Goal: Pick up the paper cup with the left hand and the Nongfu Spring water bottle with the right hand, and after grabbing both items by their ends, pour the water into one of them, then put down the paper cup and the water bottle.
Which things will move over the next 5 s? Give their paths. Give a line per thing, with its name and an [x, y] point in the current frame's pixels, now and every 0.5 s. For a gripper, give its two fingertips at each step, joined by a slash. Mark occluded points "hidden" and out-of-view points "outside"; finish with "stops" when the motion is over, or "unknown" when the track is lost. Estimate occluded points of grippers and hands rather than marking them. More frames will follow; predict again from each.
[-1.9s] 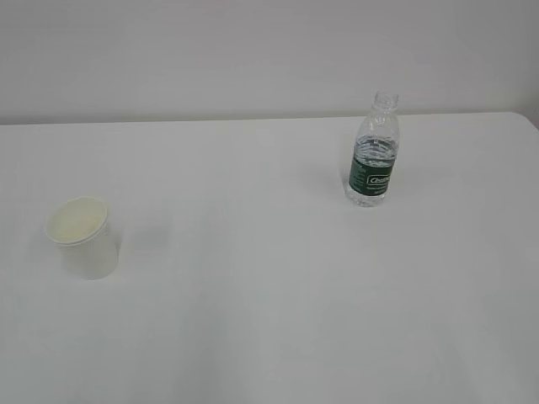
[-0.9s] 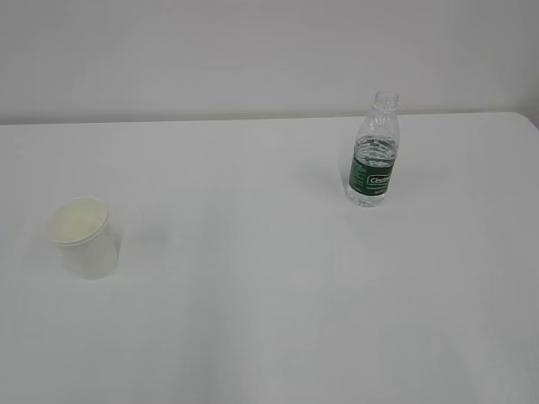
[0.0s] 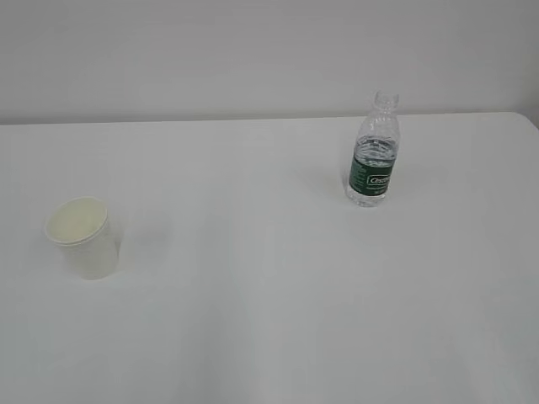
robot's right gripper: outside outside outside outside outside outside outside outside outside outside [527, 31]/outside

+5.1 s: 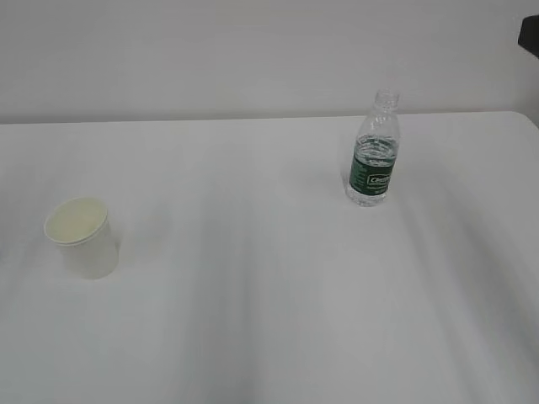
white paper cup: [83, 238] [83, 238] [83, 238] [83, 238] [83, 238] [83, 238] [82, 241] [86, 246] [95, 238] [99, 230] [99, 230]
robot's left gripper: outside outside outside/[10, 64] outside/[11, 99] [21, 187]/[59, 190] [39, 217]/[75, 221] [43, 230]/[78, 234] [40, 230]/[74, 234] [39, 215]/[73, 219] [38, 212]/[72, 216] [37, 198]/[72, 203]
robot's right gripper: [524, 39]/outside [528, 49]/outside [520, 91]/outside [478, 121]/[526, 113] [440, 179]/[481, 173] [425, 214]/[463, 206] [400, 213]/[435, 204] [394, 216]/[428, 207] [391, 217]/[425, 208] stops

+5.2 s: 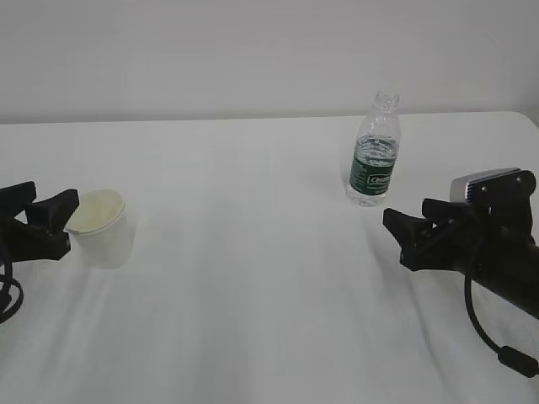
robot's left gripper: [35, 192]/[70, 197] [49, 206]/[83, 215] [51, 228]/[89, 240] [44, 232]/[89, 245] [44, 246]/[88, 257] stops
robot's right gripper: [388, 219]/[421, 209] [388, 218]/[421, 208] [390, 216]/[428, 205] [383, 204]/[421, 193] [376, 198]/[413, 188] [368, 195]/[403, 186] [363, 188]/[398, 179] [358, 179]/[391, 170] [350, 173]/[382, 166] [347, 166]/[379, 159] [349, 166]/[377, 160]

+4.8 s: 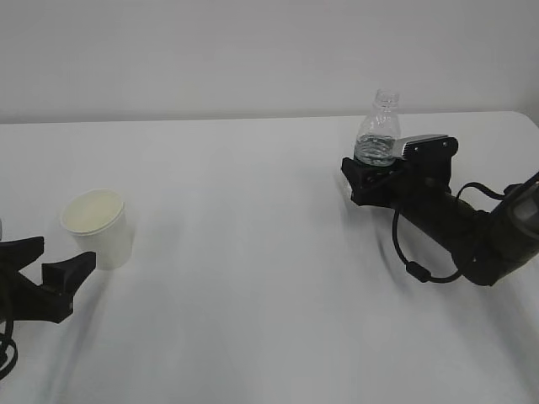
white paper cup: [99, 230] [99, 230] [99, 230] [99, 230] [99, 230] [99, 230] [99, 230] [99, 230] [99, 230] [99, 228] [110, 222]
clear water bottle with green label: [375, 152] [374, 151] [377, 148] [396, 121] [404, 109] stops
robot's left gripper: [44, 246]/[87, 257] [44, 246]/[87, 257] [45, 243]/[87, 254] [49, 228]/[94, 238] [62, 241]/[105, 251] [70, 232]/[112, 241] [75, 225]/[116, 233] [86, 223]/[125, 230] [88, 221]/[125, 228] [92, 222]/[123, 228] [104, 214]/[134, 223]
robot's right gripper: [347, 166]/[378, 160] [350, 167]/[373, 161] [351, 171]/[375, 164] [365, 145]/[391, 136] [375, 128]/[403, 118] [372, 131]/[400, 121] stops

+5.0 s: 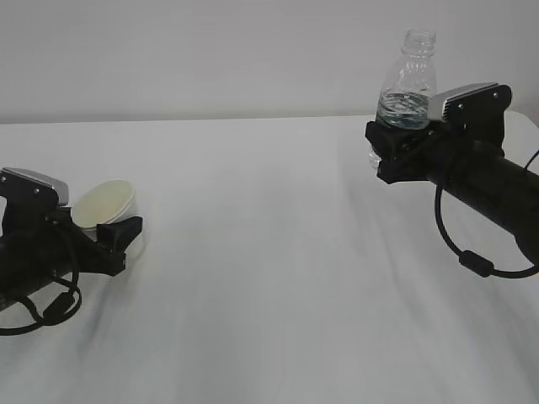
white paper cup: [110, 222] [136, 221] [160, 228] [192, 228] [225, 228] [250, 236] [279, 247] [291, 249] [292, 251] [301, 253] [314, 256]
clear water bottle with green label: [405, 105] [403, 109] [400, 113] [399, 112] [398, 111] [397, 114] [398, 116] [407, 110] [422, 105] [423, 136] [421, 141]
robot's left gripper: [104, 214]/[134, 223] [136, 205]/[161, 221] [169, 209]/[189, 227] [209, 197]/[223, 220] [249, 204]/[262, 229] [255, 220]/[268, 246] [289, 230]/[301, 257] [296, 230]/[308, 258] [296, 233]/[308, 260] [309, 236]/[321, 264] [318, 237]/[331, 266]
robot's right gripper: [371, 131]/[399, 121] [370, 135]/[398, 124] [370, 139]/[397, 128] [370, 134]/[398, 122] [367, 138]/[394, 125] [366, 141]/[393, 128] [368, 143]/[395, 129] [376, 143]/[404, 128] [390, 139]/[420, 123] [390, 170]/[419, 154] [391, 173]/[418, 150]

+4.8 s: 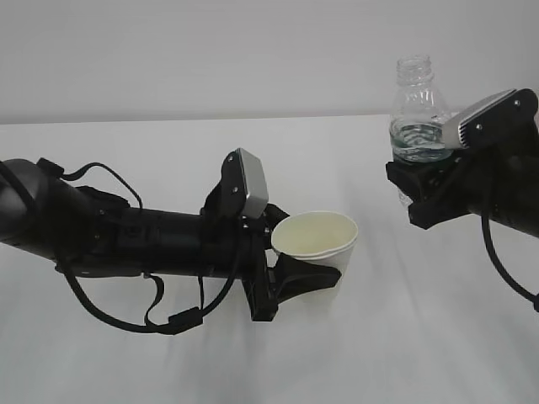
clear water bottle with green label: [422, 139] [419, 143] [419, 148] [418, 154] [416, 160] [415, 165] [414, 170] [412, 173] [410, 174] stops
robot's left gripper: [319, 238]/[331, 268] [319, 232]/[332, 260] [320, 227]/[333, 254] [320, 233]/[334, 260] [322, 240]/[334, 267] [322, 240]/[335, 267] [322, 240]/[335, 267] [324, 238]/[336, 266] [327, 240]/[339, 268] stops
robot's right gripper: [391, 171]/[419, 152] [394, 173]/[420, 147] [399, 172]/[423, 142] [402, 176]/[421, 141] [405, 182]/[421, 146] [407, 183]/[420, 146] [407, 184]/[417, 147] [408, 185]/[415, 147] [408, 185]/[414, 147] stops

